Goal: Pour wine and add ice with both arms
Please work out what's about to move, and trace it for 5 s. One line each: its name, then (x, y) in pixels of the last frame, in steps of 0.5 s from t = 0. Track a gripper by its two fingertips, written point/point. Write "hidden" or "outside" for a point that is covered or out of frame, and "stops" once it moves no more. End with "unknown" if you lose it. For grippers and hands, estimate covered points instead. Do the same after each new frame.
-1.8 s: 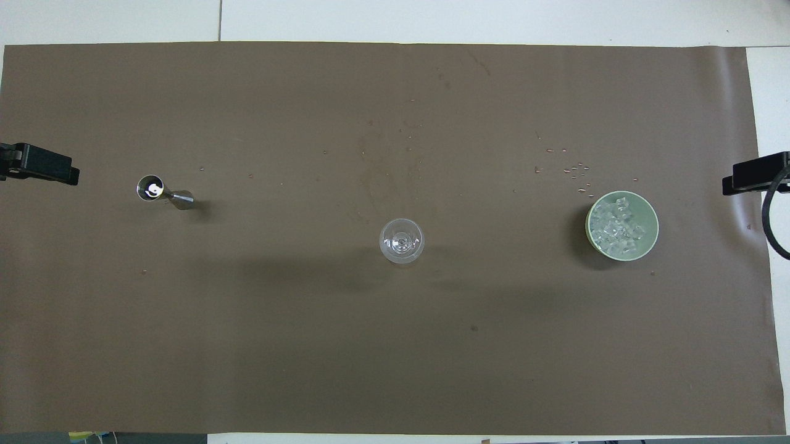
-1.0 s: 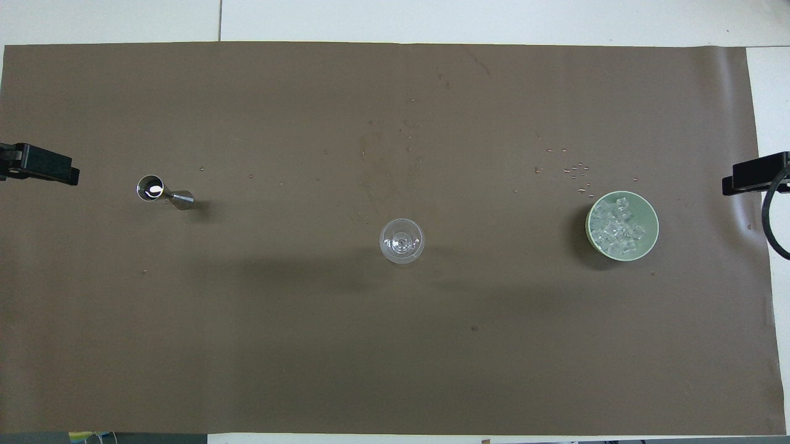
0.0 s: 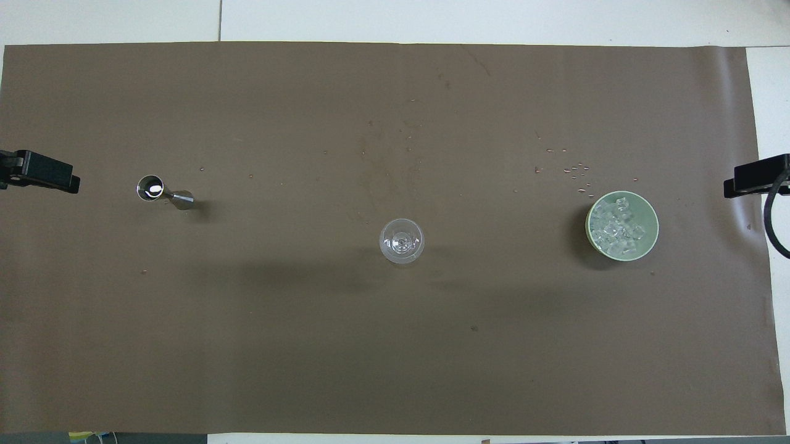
robot's left gripper: (71, 185)/(5, 182) (91, 190)/(29, 190) (130, 165)/(83, 188) (115, 131)/(101, 180) (117, 121)/(117, 168) (108, 143)/(115, 185) (137, 170)/(146, 210) (163, 175)/(173, 216) (168, 175)/(179, 215) (163, 173)/(176, 213) (166, 174)/(177, 205)

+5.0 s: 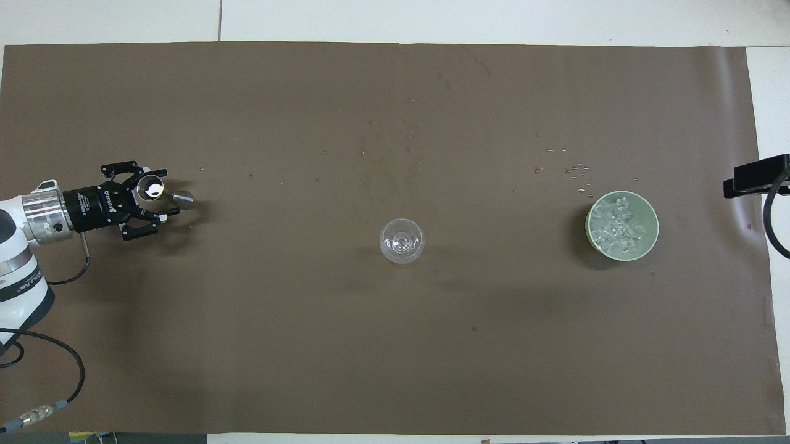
steel jigger: (164, 194) (160, 192) (155, 189) (196, 192) (258, 203) (336, 211) (352, 224) (368, 230) (381, 234) stops
robot's left gripper: (165, 173)/(177, 206) (172, 183)/(176, 192) (168, 182)/(170, 192) (215, 189)/(216, 201) (277, 200)/(277, 214) (341, 209)/(342, 222) (346, 222)/(346, 234) (353, 218)/(353, 230) (363, 226)/(362, 238) (359, 220)/(357, 232) (358, 219)/(355, 231)

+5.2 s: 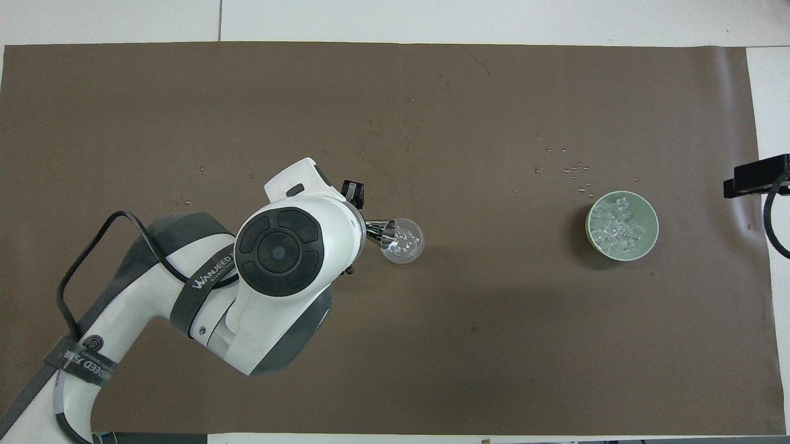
steel jigger: (381, 233) (385, 234) hidden hidden (380, 227) (380, 212) (350, 194) (256, 182) (184, 185) (152, 179) (130, 185)
robot's left gripper: (356, 217)/(353, 228) (360, 220)/(356, 231) (356, 219)/(351, 230) (362, 224)/(357, 236) (351, 214)/(347, 226) (354, 199)/(353, 211) (333, 184)/(332, 196) (252, 173)/(251, 185) (193, 180)/(194, 191) (165, 174)/(167, 185) (141, 179)/(143, 189)
robot's right gripper: outside/(727, 190) outside/(727, 190) outside/(727, 190) outside/(727, 190) outside/(724, 190) (756, 192)/(689, 190) (692, 194)/(636, 196) (665, 207)/(617, 212) (650, 211)/(608, 217) (635, 218)/(603, 224) (631, 218)/(604, 227)

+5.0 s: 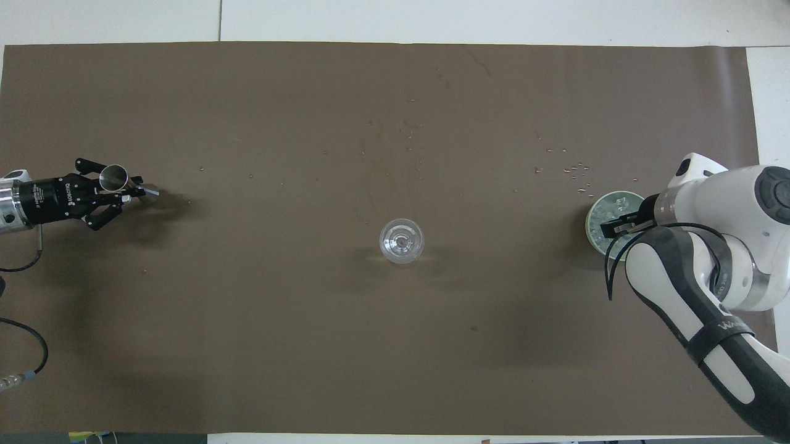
robot's left gripper: (140, 180)/(142, 190) (140, 186)/(142, 195) (141, 185)/(146, 204) (121, 182)/(127, 225) (68, 174)/(61, 219) (35, 150)/(22, 201) (53, 152)/(17, 195) (87, 164)/(35, 183) (73, 173)/(14, 178) (98, 197)/(36, 195) (104, 200)/(42, 198)
robot's right gripper: (632, 217)/(604, 227) (628, 217)/(603, 227) (626, 220)/(603, 229) (623, 223)/(604, 230) (621, 226)/(604, 233) (619, 228)/(604, 234) (618, 231)/(606, 236) (617, 231)/(606, 235) (623, 218)/(612, 223) (629, 197)/(616, 202) (511, 194)/(494, 194)

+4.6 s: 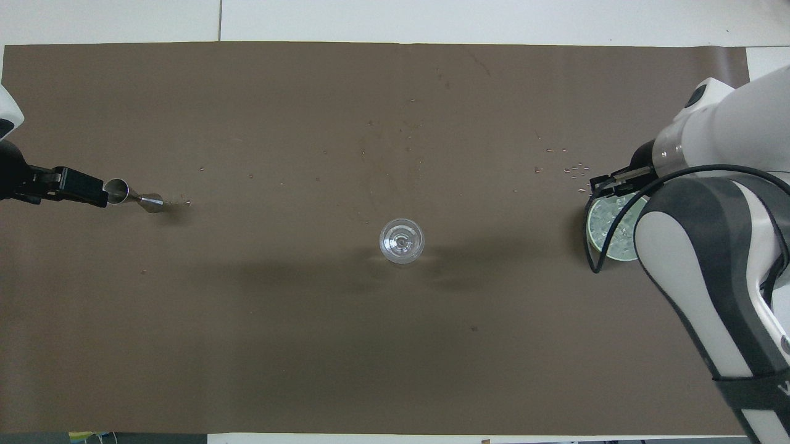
robot's right gripper: (611, 190)/(597, 194) (480, 201)/(463, 201) (408, 221)/(392, 221) (407, 224)/(392, 224) (411, 230)/(395, 230) (415, 234)/(393, 234) (475, 193)/(441, 191) (650, 171)/(585, 167) outside/(718, 204) outside/(776, 226) outside/(767, 226)

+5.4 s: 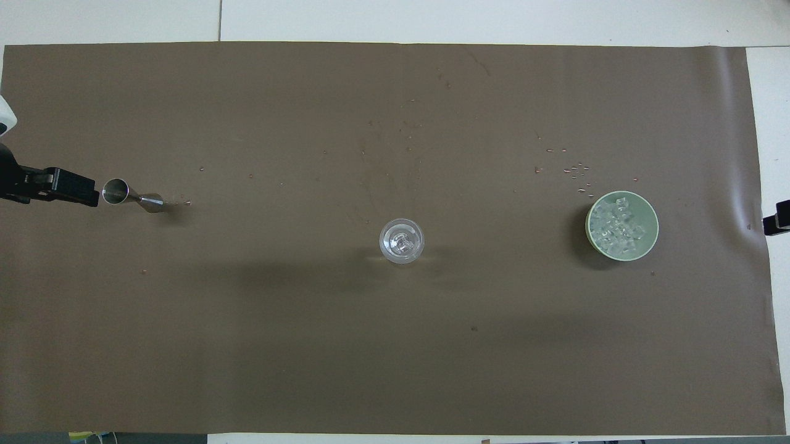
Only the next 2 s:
robot's right gripper: outside/(768, 227) outside/(759, 217) outside/(752, 213) outside/(746, 212) unknown

